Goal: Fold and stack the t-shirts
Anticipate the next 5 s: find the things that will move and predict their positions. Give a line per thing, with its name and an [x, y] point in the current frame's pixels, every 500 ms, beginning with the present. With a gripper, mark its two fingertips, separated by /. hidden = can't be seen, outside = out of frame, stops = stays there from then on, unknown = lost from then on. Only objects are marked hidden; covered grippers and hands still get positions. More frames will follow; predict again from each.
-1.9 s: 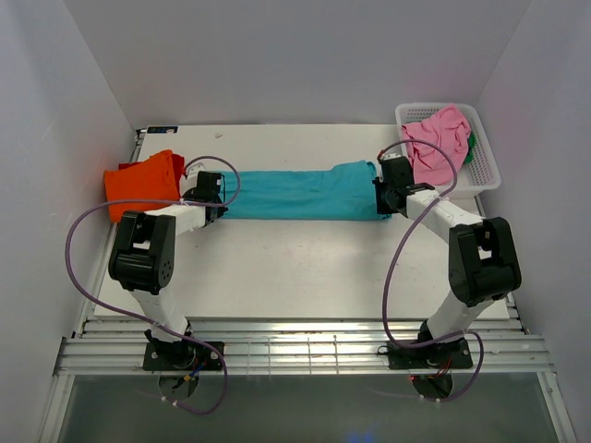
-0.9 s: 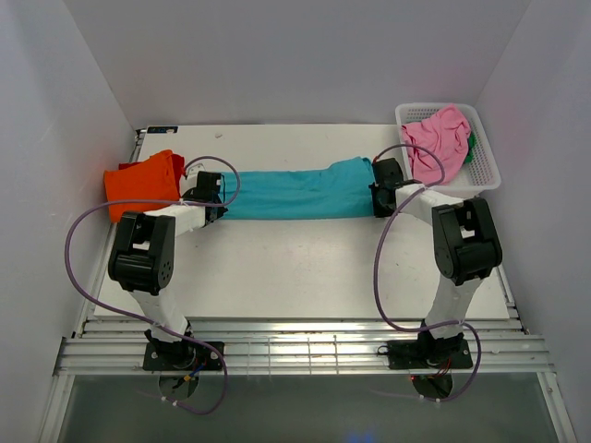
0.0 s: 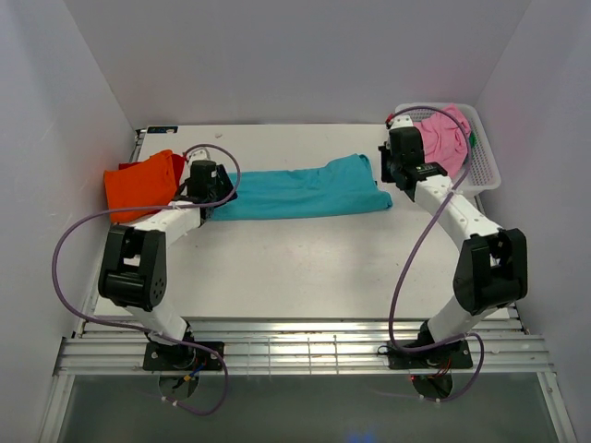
teal t-shirt: [303, 191] [303, 191] [301, 192] [298, 193] [294, 197] [294, 209] [297, 221] [297, 229] [294, 234] stops
robot's left gripper: [212, 198]/[231, 191] [201, 194]/[219, 187] [205, 210]/[221, 203] [220, 229]/[236, 222] [234, 252]/[250, 244] [239, 281]/[254, 272] [269, 299]/[285, 294] [287, 314]/[305, 311] [315, 300]/[336, 302] [288, 191]/[294, 190] [304, 176]/[304, 176]
robot's right gripper: [389, 171]/[389, 171] [363, 185]/[363, 185] [361, 188]/[361, 188] [355, 183]/[355, 183] [348, 173]/[348, 173] [342, 169]/[342, 169] [332, 166]/[333, 166] [317, 163]/[319, 163] [308, 156]/[309, 156] [338, 100]/[339, 100] [340, 164]/[340, 164]

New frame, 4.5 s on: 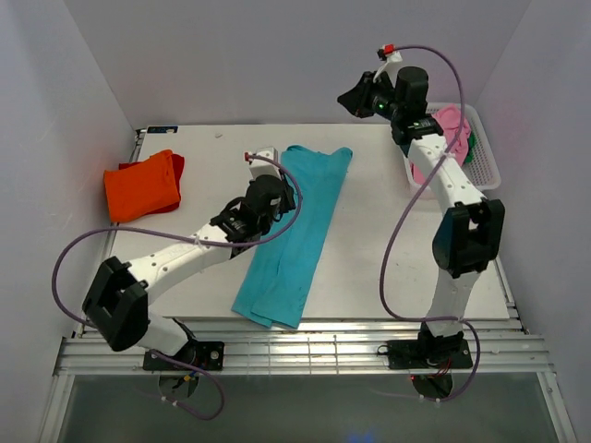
teal t-shirt: [293, 235] [293, 235] [293, 235] [291, 233] [289, 225] stops
robot's left gripper: [288, 191]/[294, 190] [304, 176]/[304, 176] [297, 173]/[297, 173] [299, 178]/[299, 178] [284, 168]/[284, 168] [269, 162]/[269, 162] [269, 160]/[269, 160] [244, 160]/[268, 155] [247, 235]/[273, 231] [237, 262]/[264, 255] [237, 289]/[264, 282]
robot's right gripper: [338, 100]/[339, 100] [340, 164]/[340, 164] [342, 177]/[342, 177] [334, 174]/[334, 174] [325, 164]/[325, 164] [320, 165]/[322, 165] [331, 148]/[335, 148] [329, 231]/[341, 227] [322, 277]/[334, 273] [312, 291]/[324, 286] [303, 294]/[316, 289]

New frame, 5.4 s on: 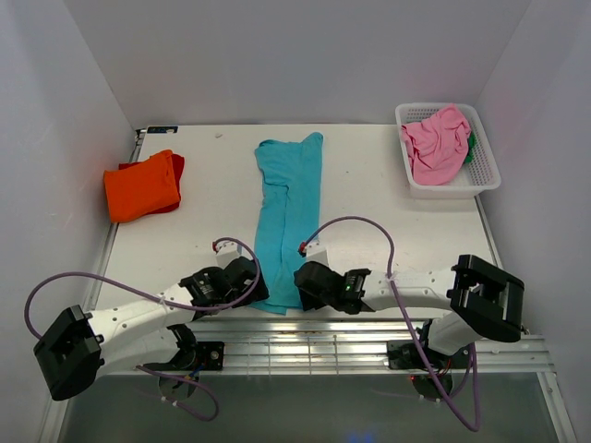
teal t-shirt: [288, 223] [288, 223] [289, 224] [291, 227] [290, 223] [290, 215] [290, 206] [290, 199] [291, 194] stops
robot's left gripper: [239, 298]/[266, 291] [242, 298]/[268, 292] [258, 302]/[260, 301] [269, 309]/[269, 309] [266, 298]/[266, 298] [266, 280]/[266, 280] [265, 244]/[265, 244] [275, 214]/[275, 214] [274, 208]/[274, 208] [267, 207]/[274, 206] [259, 180]/[280, 175]
robot's right gripper: [302, 297]/[314, 292] [301, 299]/[313, 295] [307, 299]/[308, 298] [315, 303]/[315, 303] [312, 291]/[312, 291] [309, 268]/[309, 268] [310, 246]/[310, 246] [312, 225]/[312, 225] [311, 208]/[311, 208] [312, 208]/[317, 207] [319, 181]/[327, 179]

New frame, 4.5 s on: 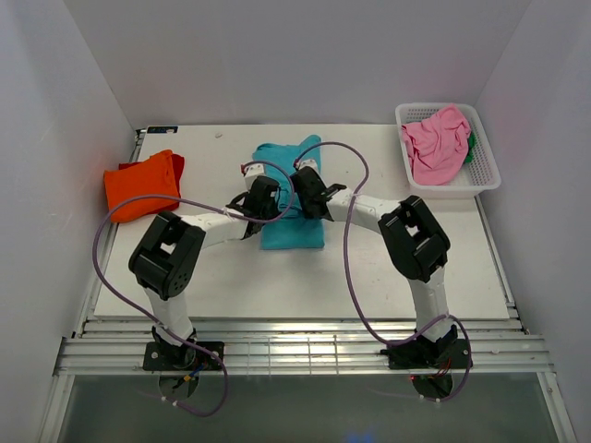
robot's left gripper: [269, 207]/[272, 207] [258, 180]/[282, 174] [277, 209]/[277, 209] [286, 223]/[286, 223] [289, 230]/[289, 230] [285, 238]/[285, 238] [284, 240]/[284, 240] [283, 241]/[283, 241] [279, 237]/[279, 237] [274, 245]/[274, 245] [270, 249]/[270, 249]
robot's right gripper: [312, 209]/[317, 208] [318, 182]/[326, 179] [310, 202]/[310, 202] [297, 217]/[297, 217] [295, 222]/[295, 222] [288, 212]/[288, 212] [288, 200]/[288, 200] [296, 193]/[296, 193] [302, 229]/[302, 229] [295, 241]/[295, 241] [302, 244]/[302, 244]

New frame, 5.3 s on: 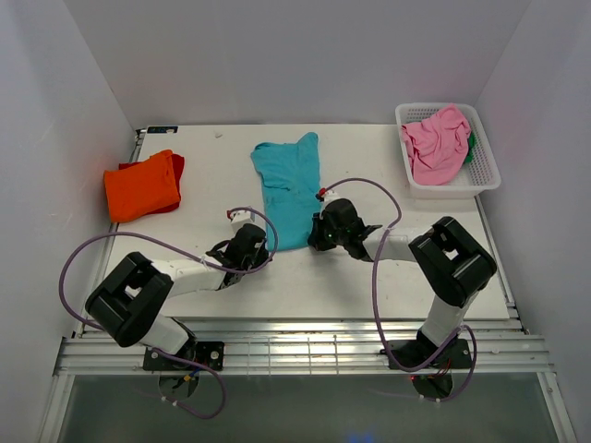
teal t-shirt: [290, 192] [292, 192] [294, 192] [294, 192] [294, 192] [294, 192] [295, 199] [298, 211] [299, 211] [299, 201] [300, 191]
robot's left gripper: [267, 252]/[267, 252] [267, 249]/[268, 249] [265, 235]/[289, 230] [264, 242]/[288, 236] [270, 246]/[286, 242] [279, 247]/[280, 247] [275, 254]/[275, 254] [274, 269]/[274, 269] [271, 247]/[271, 247] [270, 224]/[270, 224] [270, 189]/[270, 189]
robot's right gripper: [310, 240]/[310, 240] [321, 239]/[326, 237] [317, 226]/[331, 222] [326, 234]/[340, 231] [325, 235]/[336, 233] [325, 236]/[330, 235] [329, 247]/[329, 247] [332, 270]/[332, 270] [324, 235]/[324, 235] [322, 209]/[322, 209] [322, 183]/[322, 183]

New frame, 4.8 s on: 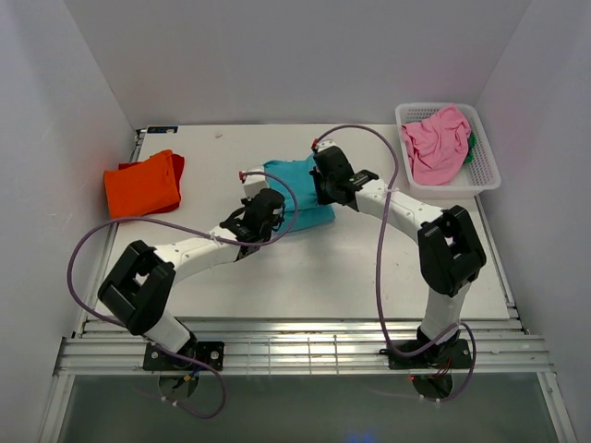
teal t-shirt: [299, 196] [300, 186] [299, 183] [299, 181] [298, 180] [298, 180] [299, 183] [299, 212] [300, 217] [301, 222] [302, 223]
robot's left gripper: [270, 207]/[270, 207] [271, 180]/[271, 180] [274, 186]/[274, 186] [260, 174]/[282, 169] [263, 169]/[284, 163] [300, 190]/[300, 190] [299, 206]/[299, 206] [299, 240]/[299, 240] [294, 201]/[294, 201] [290, 205]/[290, 205] [287, 205]/[287, 205]
robot's right gripper: [322, 195]/[322, 195] [323, 171]/[323, 171] [323, 178]/[323, 178] [317, 162]/[326, 160] [326, 154]/[336, 152] [319, 173]/[319, 173] [320, 194]/[320, 194] [323, 222]/[323, 222] [315, 202]/[315, 202] [306, 201]/[306, 201] [313, 200]/[313, 200]

